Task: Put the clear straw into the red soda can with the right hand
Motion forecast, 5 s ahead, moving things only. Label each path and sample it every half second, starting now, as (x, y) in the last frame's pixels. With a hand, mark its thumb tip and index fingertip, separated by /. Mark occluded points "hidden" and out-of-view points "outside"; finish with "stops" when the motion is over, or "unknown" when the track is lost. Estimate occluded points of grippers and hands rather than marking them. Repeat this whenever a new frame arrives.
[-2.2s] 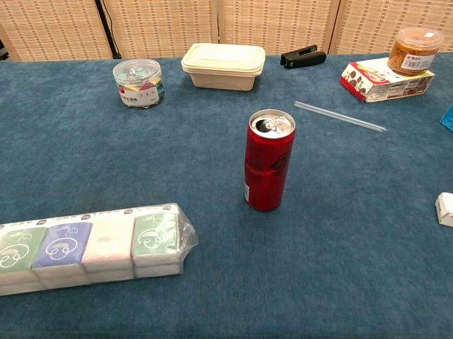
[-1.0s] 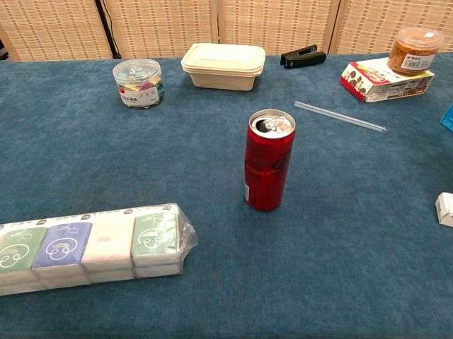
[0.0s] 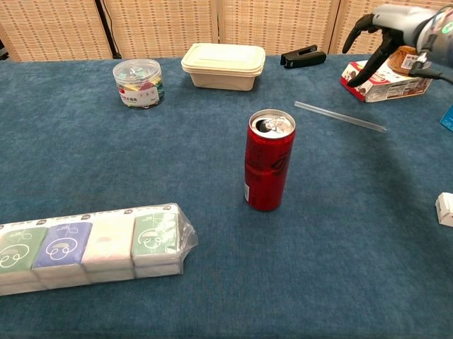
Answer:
clear straw: (340, 117) (340, 117) (340, 117) (340, 117) (340, 117) (340, 117) (339, 114) (333, 97) (340, 59) (347, 35) (328, 27)
right robot hand: (350, 85)/(344, 52) (321, 106)/(319, 78) (311, 110)/(310, 94) (314, 113)/(313, 100) (317, 114)/(315, 106) (317, 115)/(316, 108) (315, 115)/(314, 108) (313, 95)/(311, 88) (324, 48)/(320, 40) (335, 16)/(331, 9) (323, 0)/(319, 2)

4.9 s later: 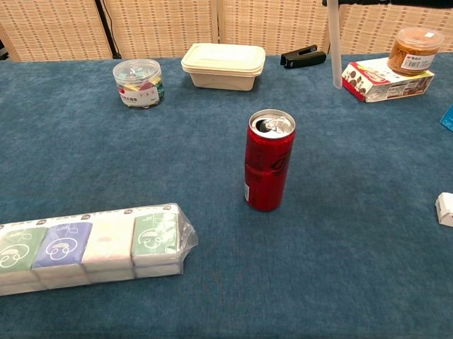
clear straw: (335, 30) (300, 17) (247, 30) (242, 37) (241, 48) (239, 49) (243, 48) (244, 51) (243, 53) (245, 60) (249, 72)
right robot hand: (330, 0)/(325, 2) (298, 0)/(295, 0) (241, 0)/(237, 0) (233, 0)/(229, 0) (229, 0)/(226, 0) (225, 0)/(222, 0) (231, 0)/(226, 0) (231, 0)/(226, 1) (230, 1)/(224, 5) (231, 8)/(226, 12) (235, 25)/(230, 25)

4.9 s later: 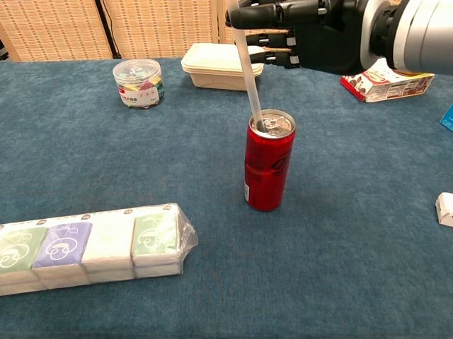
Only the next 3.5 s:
clear straw: (248, 69) (252, 83) (259, 100) (265, 127) (264, 138) (260, 143) stops
right robot hand: (233, 19)/(228, 20) (243, 50)/(236, 42) (256, 78)/(251, 70) (267, 113)/(260, 105) (269, 123)/(259, 116) (280, 116)/(255, 87) (322, 101)/(285, 18) outside

